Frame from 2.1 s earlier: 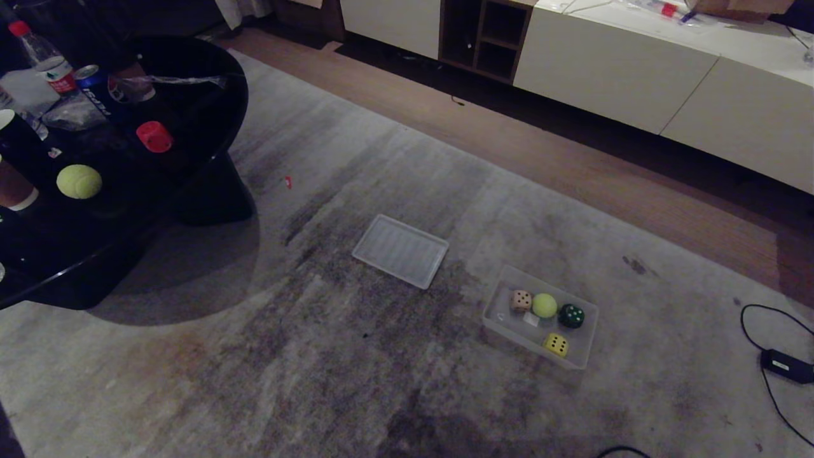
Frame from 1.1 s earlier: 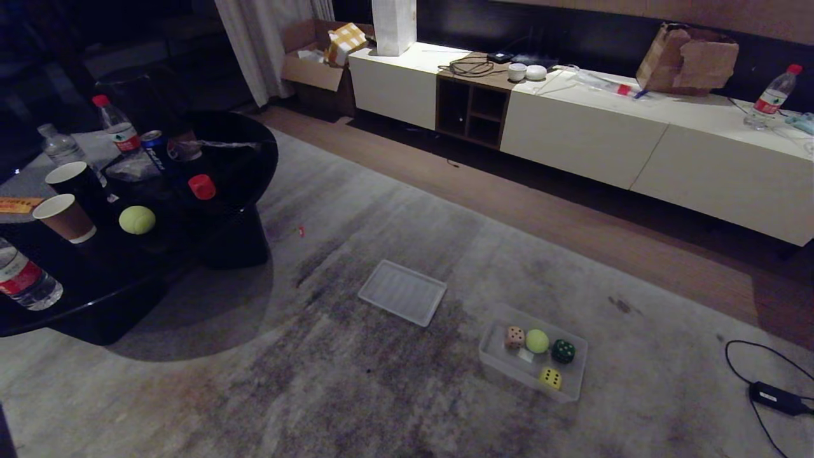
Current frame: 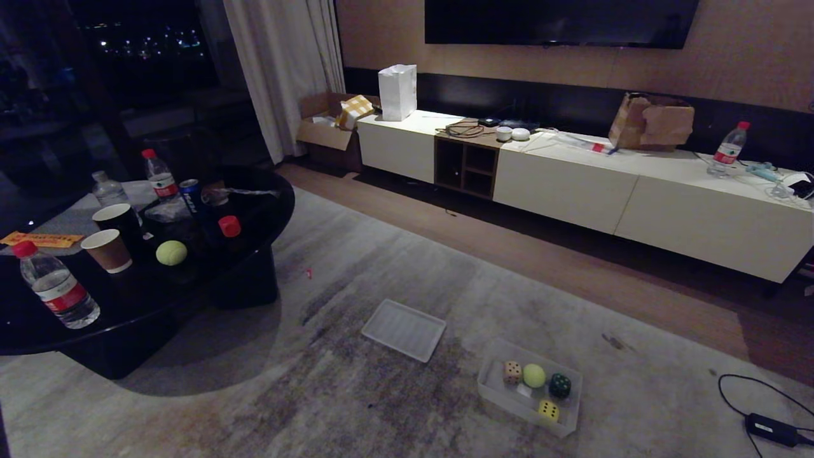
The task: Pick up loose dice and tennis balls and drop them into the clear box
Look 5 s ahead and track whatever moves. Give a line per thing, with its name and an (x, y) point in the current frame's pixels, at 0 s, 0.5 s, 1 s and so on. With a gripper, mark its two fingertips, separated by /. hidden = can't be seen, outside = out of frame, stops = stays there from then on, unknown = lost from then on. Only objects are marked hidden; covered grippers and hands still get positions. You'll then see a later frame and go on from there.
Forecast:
red die: (230, 225) (279, 214) (363, 208) (450, 201) (501, 197) (507, 208) (517, 226) (529, 247) (543, 272) (563, 307) (582, 342)

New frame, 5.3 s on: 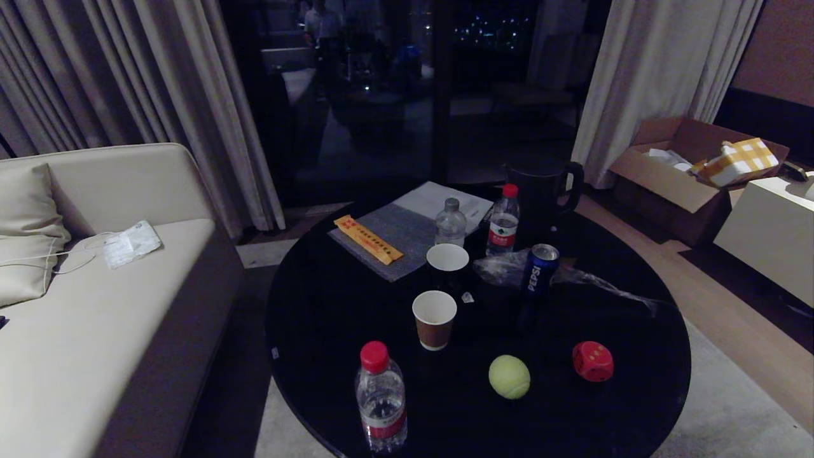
red die: (593, 361) (606, 387) (609, 392) (609, 392) (609, 392) (609, 392) (609, 392) (609, 392) (609, 392) (609, 392) (615, 389)
robot's right gripper: outside outside outside outside (742, 333)/(744, 333) (644, 356)/(662, 353) (614, 354)/(661, 346) (590, 370)/(643, 362) (585, 389)/(642, 385) (586, 387)/(627, 384) (600, 384)/(628, 381)

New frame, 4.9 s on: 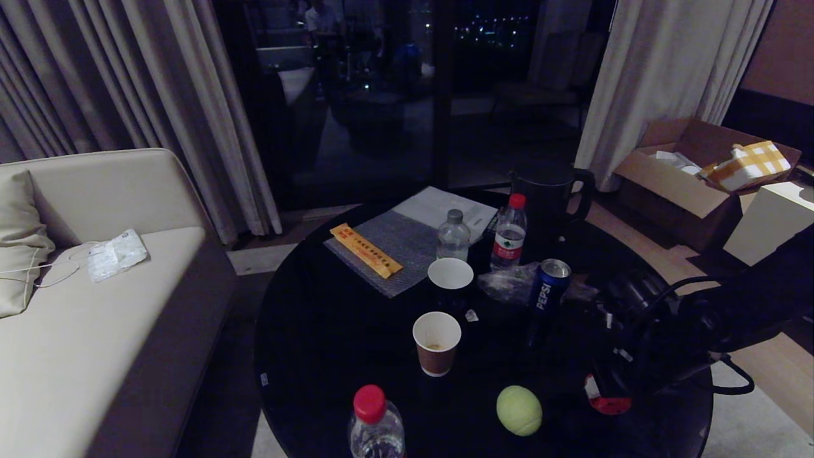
red die: (608, 393) (676, 404) (772, 433) hidden hidden hidden hidden hidden hidden hidden hidden
robot's right gripper: (595, 388)/(623, 385) (627, 366)/(659, 363) (745, 419)/(786, 415) outside outside stops

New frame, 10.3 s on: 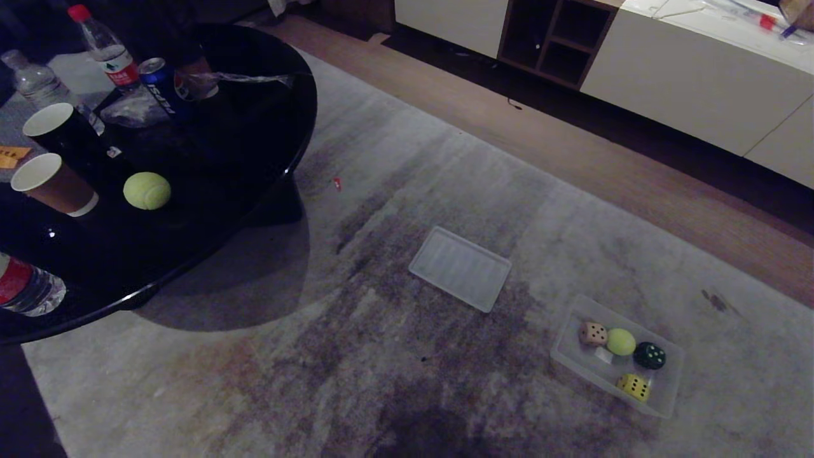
red die: hidden hidden hidden hidden hidden hidden hidden hidden hidden (801, 356) (727, 293)
robot's right gripper: outside outside outside outside outside outside outside outside outside (791, 348)/outside (714, 284)/(748, 295)

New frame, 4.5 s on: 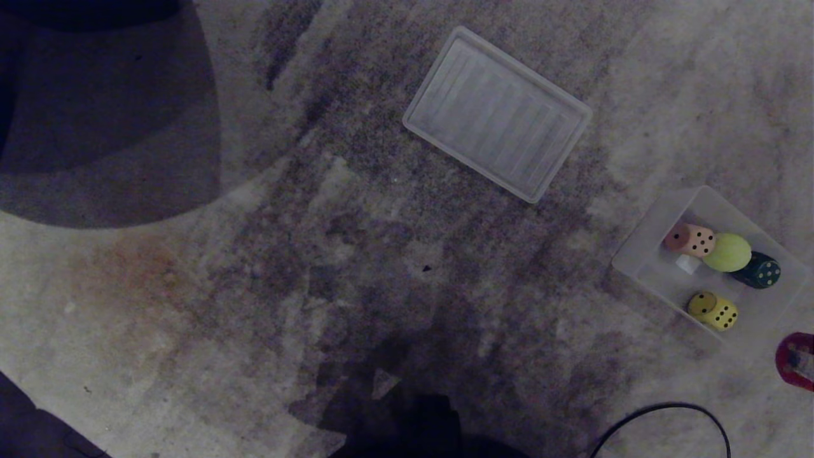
red die: (808, 361) (728, 293) (714, 285) (705, 283) stops
robot's right gripper: (800, 356)/outside (714, 285)/(749, 296) (702, 279)/(734, 291) (694, 281)/(726, 293) (685, 277)/(732, 294) (705, 285)/(739, 295) (801, 361)/(802, 361) outside outside outside outside

